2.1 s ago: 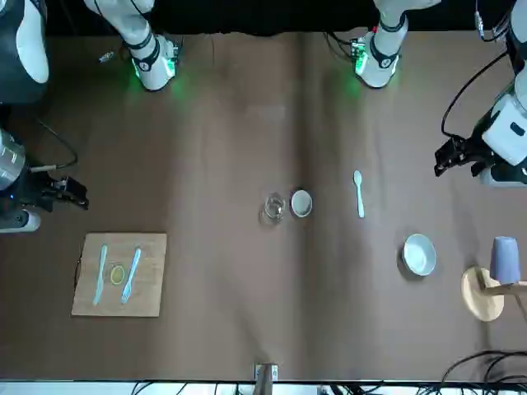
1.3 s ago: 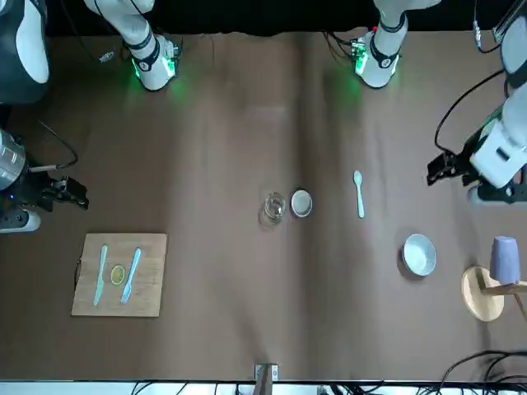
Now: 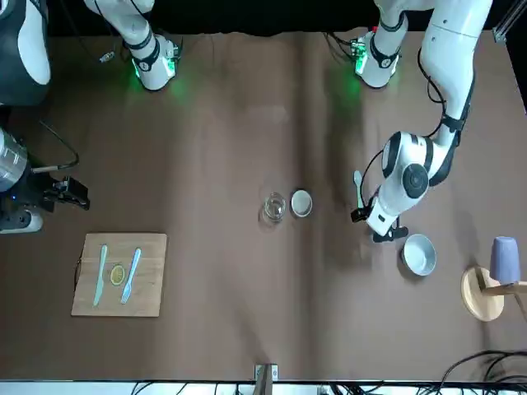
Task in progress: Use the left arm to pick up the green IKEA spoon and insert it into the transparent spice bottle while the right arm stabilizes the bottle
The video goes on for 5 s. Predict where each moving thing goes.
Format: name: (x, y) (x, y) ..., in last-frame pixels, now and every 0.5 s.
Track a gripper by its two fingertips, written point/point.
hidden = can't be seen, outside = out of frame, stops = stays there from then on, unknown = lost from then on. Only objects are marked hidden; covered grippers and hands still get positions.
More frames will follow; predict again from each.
pale green plastic spoon: (359, 193) (359, 193) (359, 193) (361, 200) (363, 208) (364, 215) (360, 215) hidden hidden hidden hidden
left gripper: (53, 209)/(13, 212) (54, 209)/(14, 213) (55, 210)/(15, 213) (56, 210)/(16, 214) (57, 210)/(17, 214) (62, 210)/(22, 216) (84, 214)/(45, 225) (108, 220)/(74, 239) (147, 228)/(126, 256) (179, 217)/(167, 247) (211, 205)/(208, 238)
right gripper: (363, 217)/(390, 216) (360, 212)/(381, 211) (358, 207)/(372, 206) (359, 212)/(371, 211) (361, 219)/(371, 219) (362, 224)/(369, 225) (356, 224)/(363, 227) (351, 224)/(358, 229) (345, 223)/(350, 229) (330, 216)/(333, 223) (315, 209)/(317, 218)

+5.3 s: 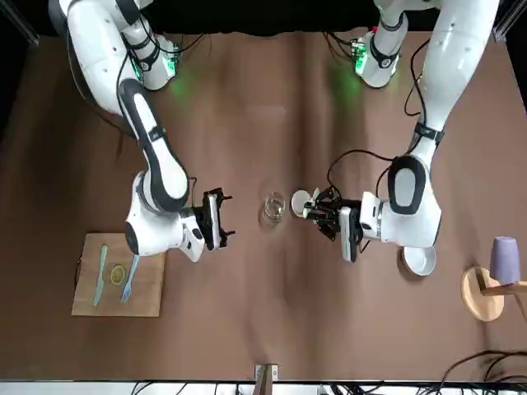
pale green plastic spoon: (311, 203) (299, 206) (291, 200) (286, 198) (283, 198) (281, 200) stops
left gripper: (232, 197)/(236, 232) (248, 199)/(254, 230) (257, 198)/(262, 228) (265, 194)/(269, 224) (270, 192)/(273, 221) (273, 190)/(275, 220) (273, 190)/(275, 220) (273, 190)/(275, 220) (273, 190)/(275, 220) (273, 190)/(275, 220) (267, 194)/(270, 225)
right gripper: (306, 205)/(306, 214) (294, 204)/(294, 214) (287, 194)/(285, 202) (283, 190)/(280, 196) (281, 191)/(278, 198) (279, 194)/(277, 201) (279, 198)/(277, 205) (279, 200)/(277, 207) (282, 196)/(278, 211) (287, 190)/(279, 221) (310, 183)/(307, 219)

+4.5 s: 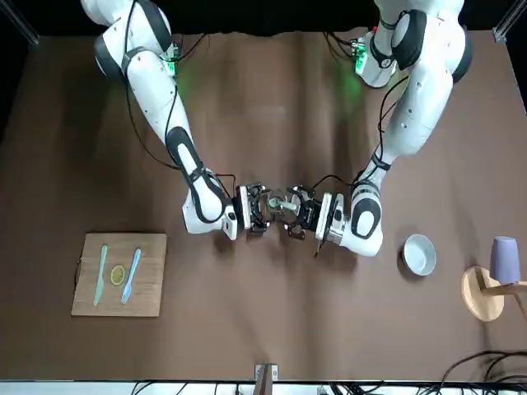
left gripper: (273, 190)/(275, 221) (267, 194)/(270, 225) (262, 199)/(265, 229) (251, 203)/(255, 235) (237, 206)/(240, 238) (216, 215)/(212, 248) (192, 226)/(178, 259) (158, 227)/(129, 256) (114, 219)/(77, 238) (81, 207)/(41, 218) (53, 184)/(12, 187)
right gripper: (287, 189)/(279, 222) (312, 183)/(309, 219) (337, 176)/(339, 216) (378, 180)/(398, 211) (436, 182)/(470, 199) (453, 187)/(491, 197) (455, 193)/(494, 200) (458, 194)/(499, 197) (463, 180)/(504, 183) (465, 173)/(505, 174) (465, 173)/(505, 174)

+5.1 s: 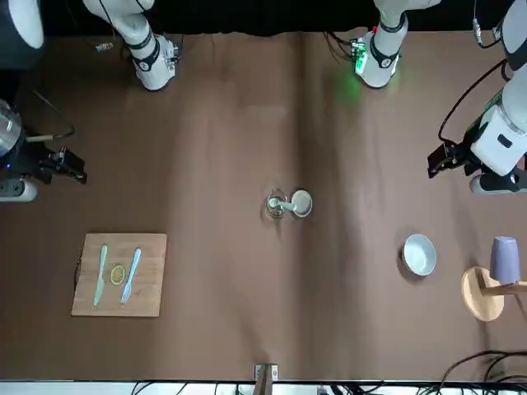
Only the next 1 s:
left gripper: (49, 181)/(8, 183) (53, 171)/(11, 170) (30, 162)/(1, 161)

